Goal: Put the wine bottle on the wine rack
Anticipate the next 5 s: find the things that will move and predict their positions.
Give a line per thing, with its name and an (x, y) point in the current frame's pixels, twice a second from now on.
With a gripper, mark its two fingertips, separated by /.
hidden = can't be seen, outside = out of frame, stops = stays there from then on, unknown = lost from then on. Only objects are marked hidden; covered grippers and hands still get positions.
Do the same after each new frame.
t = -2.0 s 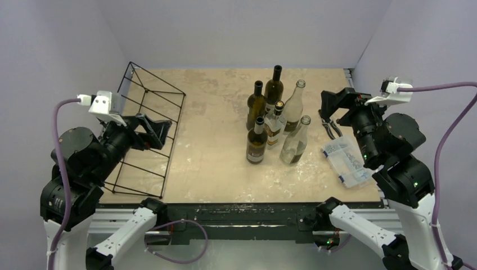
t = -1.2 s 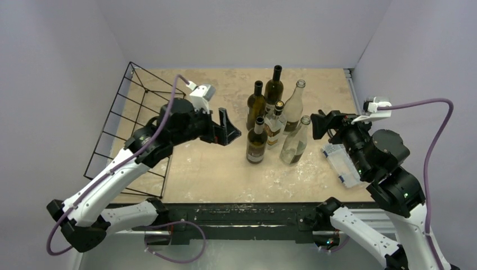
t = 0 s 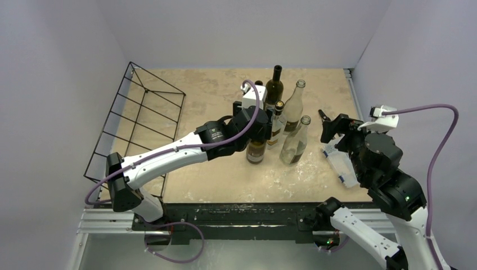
dark wine bottle with maroon label: (256, 143) (256, 143) (258, 143) (255, 144) (244, 138) (231, 135) (209, 123) (196, 105) (180, 90) (170, 79) (166, 80)
robot's left gripper: (251, 120)/(270, 124) (252, 123)/(269, 126) (256, 126)/(264, 127) (254, 126)/(261, 127) (239, 117)/(246, 118) (224, 113)/(231, 113) (194, 102)/(201, 100) (176, 83)/(182, 81) (161, 72)/(167, 69) (146, 60)/(151, 56) (144, 62)/(148, 58)
robot's right gripper: (325, 120)/(352, 126) (328, 125)/(355, 130) (319, 129)/(346, 129) (318, 129)/(345, 128) (316, 129)/(342, 128) (311, 131)/(336, 129) (305, 128)/(330, 127) (299, 123)/(324, 123) (302, 113)/(328, 114) (309, 104)/(335, 106) (309, 100)/(337, 103)

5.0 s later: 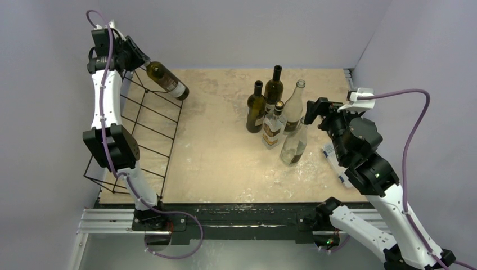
dark wine bottle with maroon label: (166, 80) (163, 81) (164, 84) (163, 86) (162, 87) stops
robot's left gripper: (144, 61)/(148, 58) (141, 63)/(145, 59) (143, 68)/(147, 64) (141, 69)/(145, 65) (139, 70)/(144, 67) (137, 73)/(142, 67) (135, 76)/(143, 67) (132, 80)/(142, 66) (142, 76)/(156, 62) (185, 119)/(201, 117) (212, 131)/(227, 136)
robot's right gripper: (309, 100)/(336, 103) (307, 100)/(335, 102) (306, 100)/(334, 102) (305, 100)/(333, 102) (305, 100)/(333, 102) (305, 100)/(333, 102) (307, 100)/(335, 102) (310, 102)/(337, 104) (305, 110)/(331, 110) (298, 120)/(322, 118) (293, 125)/(315, 125)

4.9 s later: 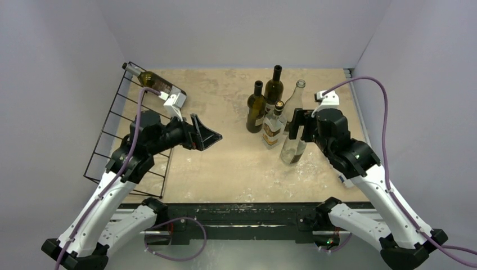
clear glass wine bottle: (295, 143) (295, 143) (295, 143) (295, 143) (295, 150) (284, 160) (264, 163) (243, 166) (238, 168) stops
robot's left gripper: (207, 132)/(221, 136) (230, 139)/(243, 148) (231, 134)/(247, 143) (228, 131)/(245, 140) (227, 130)/(244, 139) (231, 131)/(248, 140) (246, 136)/(262, 150) (249, 134)/(267, 150) (257, 136)/(272, 151) (256, 135)/(269, 147) (259, 137)/(269, 146)
robot's right gripper: (290, 124)/(313, 123) (295, 123)/(316, 125) (293, 120)/(313, 121) (295, 120)/(306, 120) (301, 127)/(310, 127) (292, 135)/(300, 134) (268, 136)/(275, 136) (261, 131)/(266, 132) stops

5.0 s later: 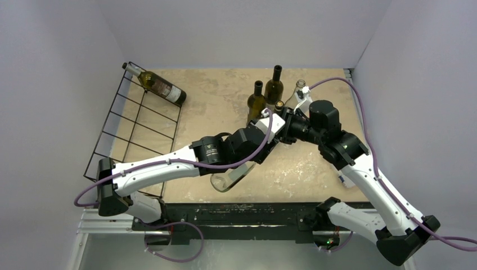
clear glass wine bottle: (237, 171) (238, 171) (244, 167) (244, 165) (236, 163) (224, 159) (210, 153) (197, 141) (180, 117) (164, 104) (156, 98)
robot's left gripper: (259, 137)/(269, 146) (258, 138)/(268, 147) (258, 142)/(264, 147) (256, 141)/(262, 146) (240, 139)/(247, 144) (220, 127)/(228, 130) (195, 121)/(203, 121) (173, 110)/(180, 108) (149, 93)/(154, 88) (135, 83)/(139, 78) (130, 80)/(135, 75)
robot's right gripper: (259, 132)/(264, 133) (259, 133)/(264, 134) (254, 128)/(263, 131) (261, 123)/(275, 129) (276, 114)/(291, 120) (279, 120)/(295, 124) (278, 121)/(296, 123) (280, 119)/(300, 120) (279, 115)/(301, 115) (288, 109)/(312, 109) (290, 108)/(315, 107)

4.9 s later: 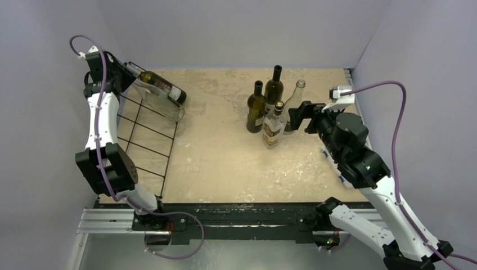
robot's left gripper: (130, 80)/(135, 75) (130, 78)/(134, 73) (131, 79)/(135, 74) (132, 81)/(137, 76) (132, 83)/(137, 77) (130, 84)/(137, 75) (127, 88)/(136, 77) (124, 89)/(134, 76) (132, 103)/(146, 88) (184, 130)/(199, 127) (196, 141)/(208, 144)
robot's right gripper: (290, 108)/(316, 107) (289, 107)/(314, 105) (289, 107)/(314, 105) (288, 108)/(314, 106) (289, 108)/(314, 106) (289, 107)/(315, 106) (291, 108)/(317, 106) (292, 110)/(317, 108) (287, 116)/(310, 115) (274, 114)/(297, 112) (272, 106)/(290, 104)

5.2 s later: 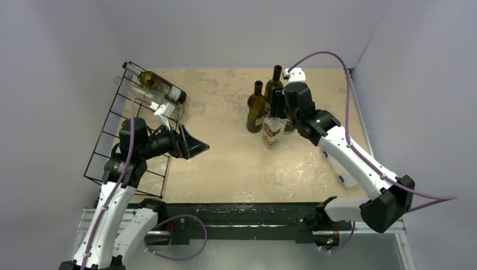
square clear bottle with gold label: (274, 128) (273, 129) (272, 139) (257, 144) (248, 149) (241, 154) (240, 155) (239, 155) (239, 158) (239, 156) (232, 160)
robot's left gripper: (196, 142)/(208, 146) (200, 144)/(211, 149) (212, 146)/(223, 151) (228, 146)/(245, 159) (235, 139)/(255, 152) (241, 138)/(261, 150) (240, 139)/(260, 150) (242, 140)/(257, 149) (241, 141)/(255, 151) (237, 142)/(250, 152) (228, 144)/(242, 154)
robot's right gripper: (272, 105)/(286, 104) (274, 106)/(282, 105) (274, 117)/(281, 116) (263, 121)/(270, 121) (257, 122)/(263, 121) (254, 124)/(260, 124) (254, 125)/(260, 125) (253, 124)/(258, 124) (251, 125)/(256, 125) (247, 122)/(260, 121) (258, 113)/(275, 113)

